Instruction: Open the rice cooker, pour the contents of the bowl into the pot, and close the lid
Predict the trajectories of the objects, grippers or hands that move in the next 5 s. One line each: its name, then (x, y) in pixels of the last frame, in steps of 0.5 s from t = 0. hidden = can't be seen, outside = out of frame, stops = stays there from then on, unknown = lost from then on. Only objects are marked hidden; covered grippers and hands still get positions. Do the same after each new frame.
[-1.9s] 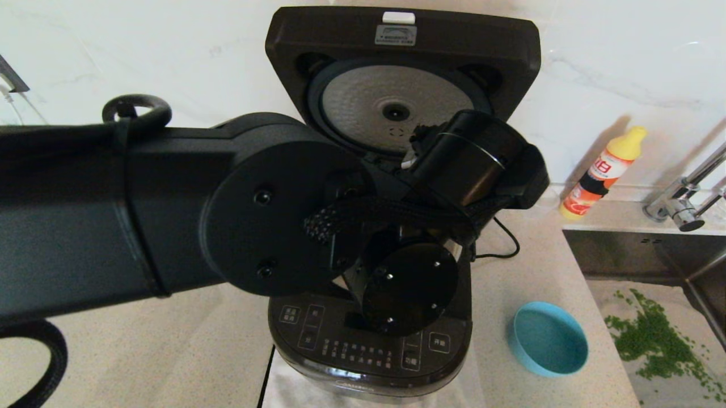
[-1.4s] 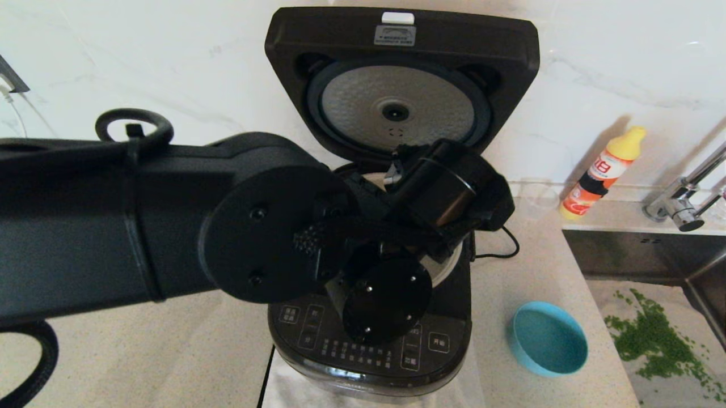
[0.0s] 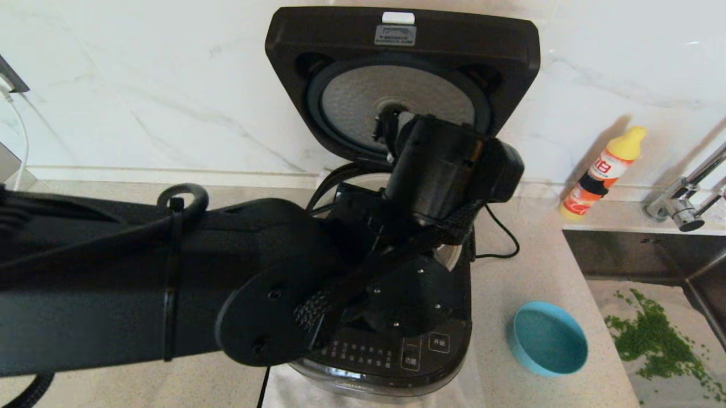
pink bowl: hidden (379, 160) (384, 153) (390, 157) (388, 160) (378, 153) (382, 155) (380, 146) (377, 147) (375, 152) (378, 139)
robot's left gripper: (386, 205) (350, 173) (334, 161) (353, 169) (349, 166) (340, 160) (344, 164) (340, 160) (331, 149) (334, 155) (334, 144)

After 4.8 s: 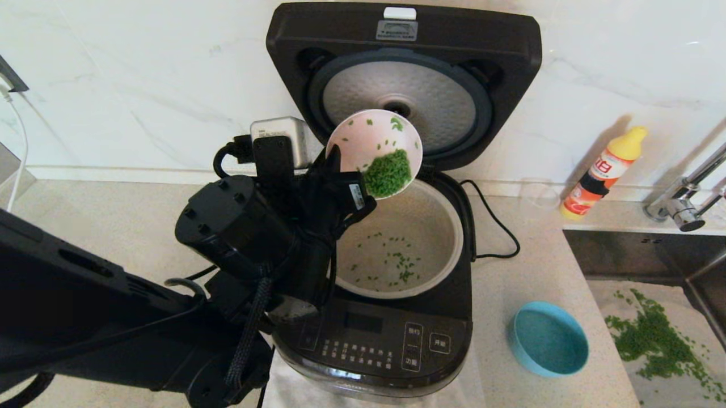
pink bowl: (374, 154) (384, 117) (377, 140) (385, 177) (383, 172) (379, 173) (373, 166) (369, 160) (367, 143) (366, 140) (370, 154)
chopped green vegetables: (387, 175) (399, 151) (389, 169) (392, 201) (390, 196) (386, 197) (381, 191) (378, 185) (376, 170) (375, 167) (379, 179)
robot's left gripper: (336, 162) (338, 120) (333, 137) (350, 173) (347, 169) (343, 170) (336, 160) (334, 157) (331, 136) (328, 134) (334, 151)

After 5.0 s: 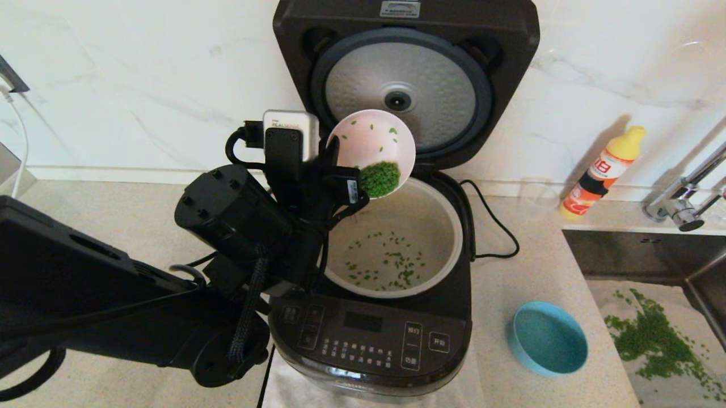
pink bowl: (370, 154) (375, 165) (379, 172) (380, 153) (384, 147) stops
chopped green vegetables: (379, 179) (383, 189) (385, 196) (388, 178) (392, 174) stops
robot's left gripper: (334, 151) (340, 161) (344, 167) (345, 149) (348, 142) stops
robot's right gripper: outside outside (655, 152) (545, 157) (475, 150) (450, 142) (454, 137) (442, 115) (435, 113) (449, 97) (446, 97)

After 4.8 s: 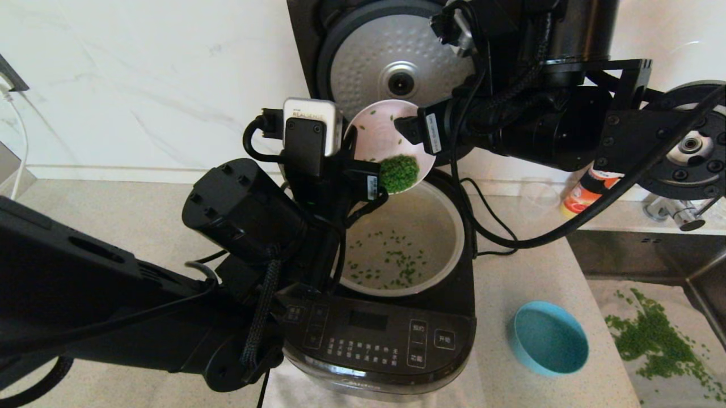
pink bowl: (388, 146) (388, 145) (389, 144) (396, 141) (397, 143) (399, 148) (397, 128) (400, 133) (403, 142) (398, 132) (391, 126)
chopped green vegetables: (398, 173) (397, 173) (399, 173) (396, 171) (398, 176) (400, 181) (393, 163) (396, 165) (402, 170) (397, 161) (392, 154)
robot's left gripper: (352, 143) (352, 142) (351, 142) (352, 144) (357, 148) (355, 136) (325, 102) (296, 102) (253, 103) (214, 113) (191, 118)
robot's right gripper: (449, 93) (444, 100) (445, 102) (445, 105) (445, 113) (445, 119) (449, 115) (450, 120) (452, 114) (449, 109) (445, 94)

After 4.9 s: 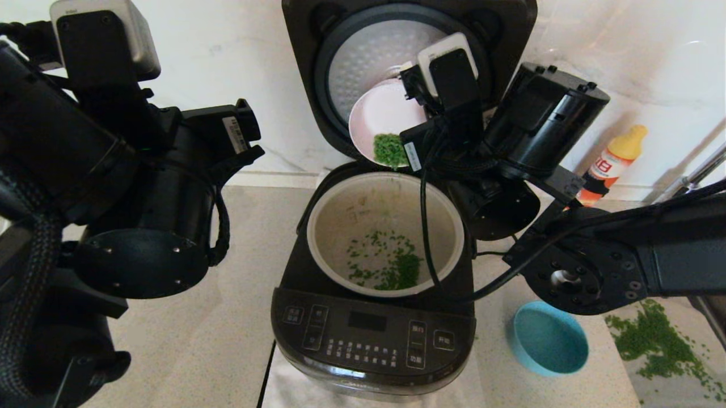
pink bowl: (392, 124) (388, 131) (383, 139) (385, 135) (384, 128) (379, 110) (385, 93) (390, 77) (394, 72) (388, 97) (371, 117)
chopped green vegetables: (392, 152) (390, 158) (388, 164) (388, 219) (387, 260) stops
robot's right gripper: (444, 96) (444, 113) (438, 110) (441, 102) (437, 93) (434, 76) (434, 82) (447, 53) (461, 31) (443, 61) (432, 76)

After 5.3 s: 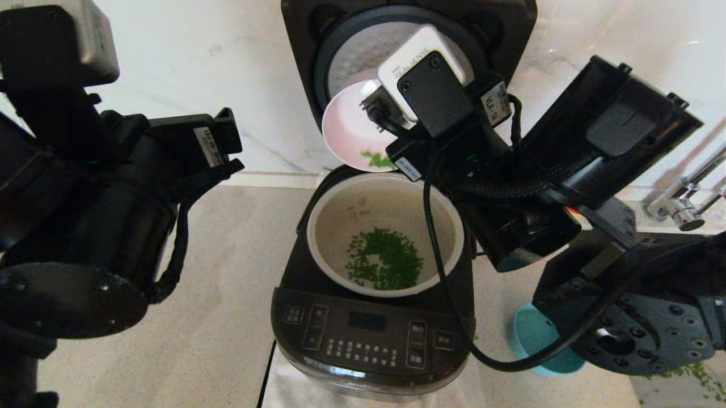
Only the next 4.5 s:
pink bowl: (373, 126) (380, 128) (399, 141) (445, 154) (479, 162) (578, 159) (651, 135) (674, 131) (669, 134) (668, 136)
robot's left gripper: (173, 127) (147, 178) (106, 187) (96, 209) (103, 216) (28, 214) outside stops
robot's right gripper: (432, 79) (439, 80) (460, 92) (507, 107) (545, 117) (647, 120) outside outside outside outside

